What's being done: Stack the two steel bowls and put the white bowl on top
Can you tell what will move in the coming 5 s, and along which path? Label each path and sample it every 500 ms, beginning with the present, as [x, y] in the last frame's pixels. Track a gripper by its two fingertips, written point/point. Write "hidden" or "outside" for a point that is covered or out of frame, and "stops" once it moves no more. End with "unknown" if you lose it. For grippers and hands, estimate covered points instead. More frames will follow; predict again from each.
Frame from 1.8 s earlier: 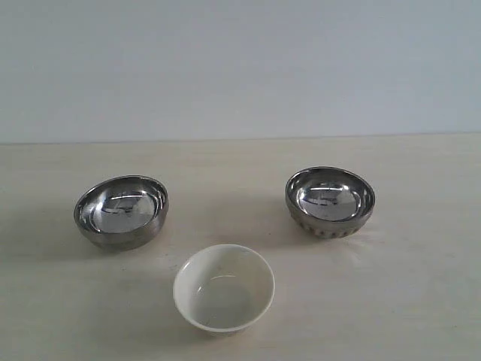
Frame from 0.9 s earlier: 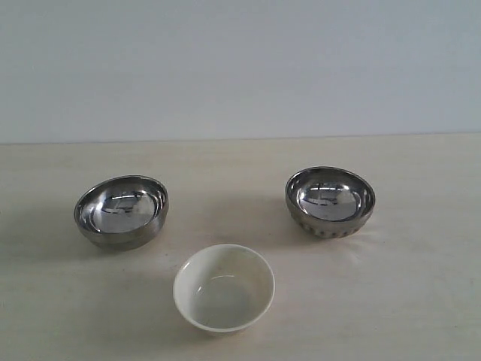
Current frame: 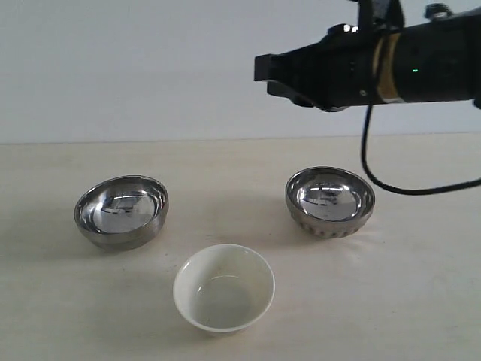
smooth steel bowl: [121, 213] [121, 213] [121, 213] [121, 213] [121, 213] [121, 213] [109, 194] [88, 162] [211, 148] [230, 114] [235, 152]
robot's right gripper: [266, 87]/[266, 87] [179, 150]/[179, 150] [159, 162]/[188, 158] [146, 186]/[177, 182] [144, 203]/[173, 199] [140, 215]/[168, 212] [148, 218]/[149, 218] [128, 160]/[128, 160] [244, 146]/[245, 146] [271, 93]/[272, 93] [272, 147]/[273, 147]

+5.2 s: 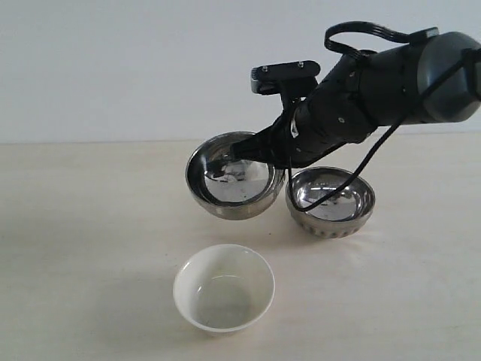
smooth steel bowl: [235, 175] [221, 196] [226, 200] [227, 208] [226, 212] stops
dimpled steel bowl: [330, 202] [330, 202] [330, 202] [330, 202] [330, 202] [330, 202] [330, 202] [331, 204] [302, 175] [258, 163] [232, 184]
robot's right gripper: [274, 160]/[275, 159] [259, 185]/[260, 185] [262, 192]/[262, 191] [266, 206]/[266, 206] [252, 207]/[273, 205] [328, 145]/[353, 144] [358, 196]/[381, 197] [365, 212]/[367, 212] [372, 169]/[373, 169] [292, 160]/[293, 160] [269, 182]/[269, 182]

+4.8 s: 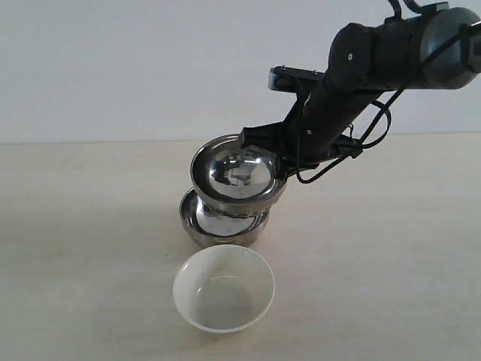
smooth steel bowl: [224, 213] [224, 213] [224, 216] [223, 219] [223, 221] [224, 226] [225, 230] stops
dimpled steel bowl: [238, 176] [222, 195] [222, 198] [221, 201] [221, 207] [223, 209] [223, 210] [223, 213] [224, 216] stops
white bowl: [224, 289] [224, 289] [224, 293] [224, 297] [224, 299] [225, 306] [225, 311] stops
robot's right gripper: [276, 175]/[276, 175] [259, 194]/[260, 194] [246, 190]/[270, 191] [260, 198]/[261, 198] [255, 201]/[261, 201] [255, 207]/[266, 207] [262, 206]/[263, 206] [250, 210]/[279, 208] [271, 243]/[305, 242] [262, 266]/[295, 268] [244, 297]/[276, 295]

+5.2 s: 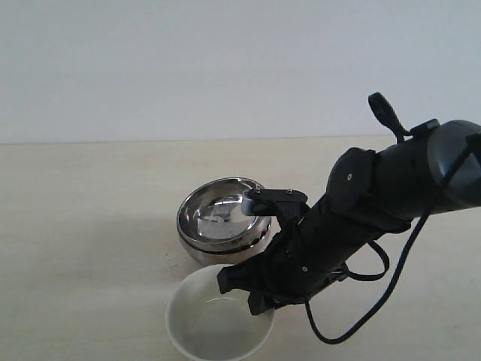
white bowl: [220, 313] [202, 287] [196, 199] [207, 175] [216, 196] [226, 211] stops
robot's right gripper: [248, 309]/[261, 308] [241, 284]/[241, 284] [218, 155]/[218, 155] [243, 176]/[243, 176] [248, 188]/[250, 188] [238, 197]/[264, 197] [298, 169]/[298, 169] [371, 220]/[371, 220] [416, 260]/[416, 260] [418, 258]/[418, 258] outside

